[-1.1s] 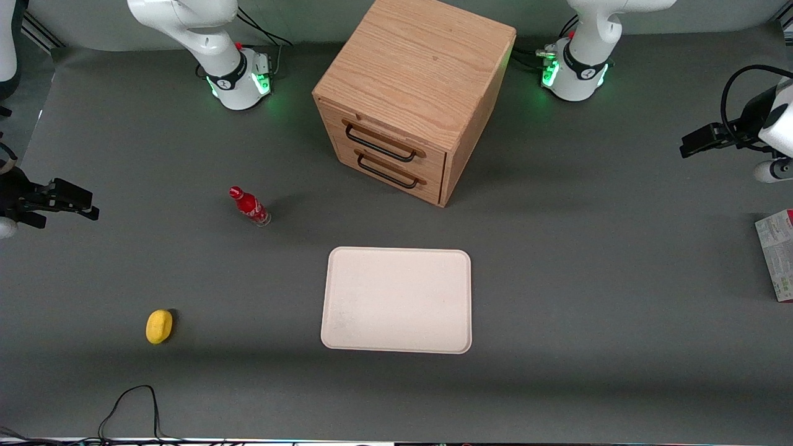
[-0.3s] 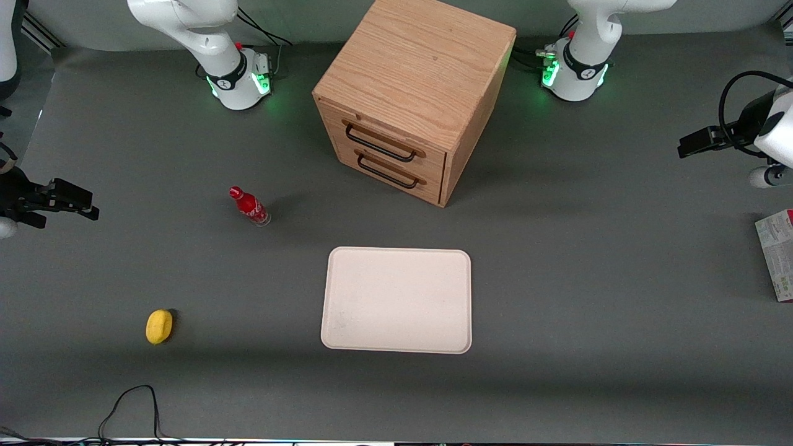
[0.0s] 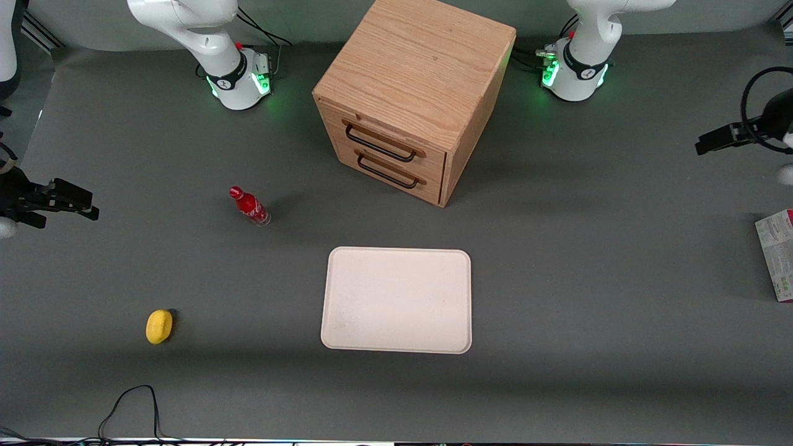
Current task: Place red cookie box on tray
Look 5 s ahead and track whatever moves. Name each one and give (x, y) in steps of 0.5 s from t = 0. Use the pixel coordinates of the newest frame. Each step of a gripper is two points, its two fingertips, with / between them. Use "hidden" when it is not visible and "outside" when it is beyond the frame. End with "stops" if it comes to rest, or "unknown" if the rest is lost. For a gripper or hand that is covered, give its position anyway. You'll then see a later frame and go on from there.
red cookie box: (783, 254) (783, 254) (783, 254) (783, 254) (783, 254) (783, 254) (783, 254) (789, 239) (792, 223) hidden hidden
gripper: (698, 149)/(749, 138) outside outside outside (789, 249)/outside (787, 253)/outside outside outside outside outside (683, 184)/(684, 184)

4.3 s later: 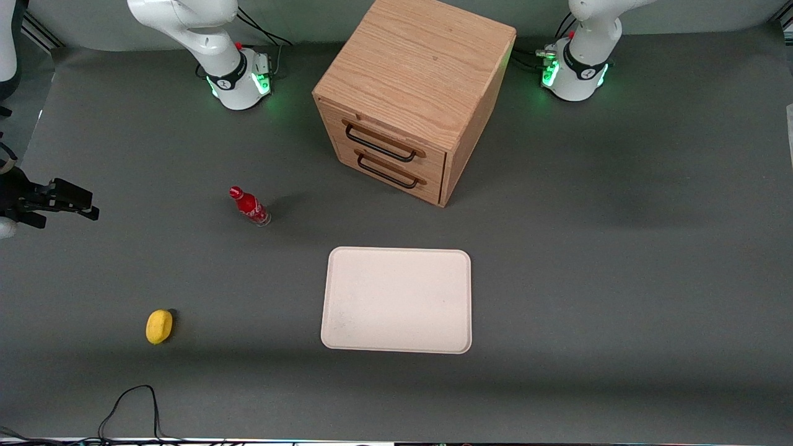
red cookie box: hidden hidden hidden (516, 262) (467, 290) (460, 292) stops
gripper: outside (739, 164)/(741, 164) (614, 208)/(615, 208) (510, 268)/(511, 268) (467, 286)/(468, 286) (456, 291)/(457, 291) (442, 294)/(461, 293) (436, 297)/(472, 294) (500, 288)/(540, 284) (633, 230)/(678, 226) (682, 174)/(729, 167)

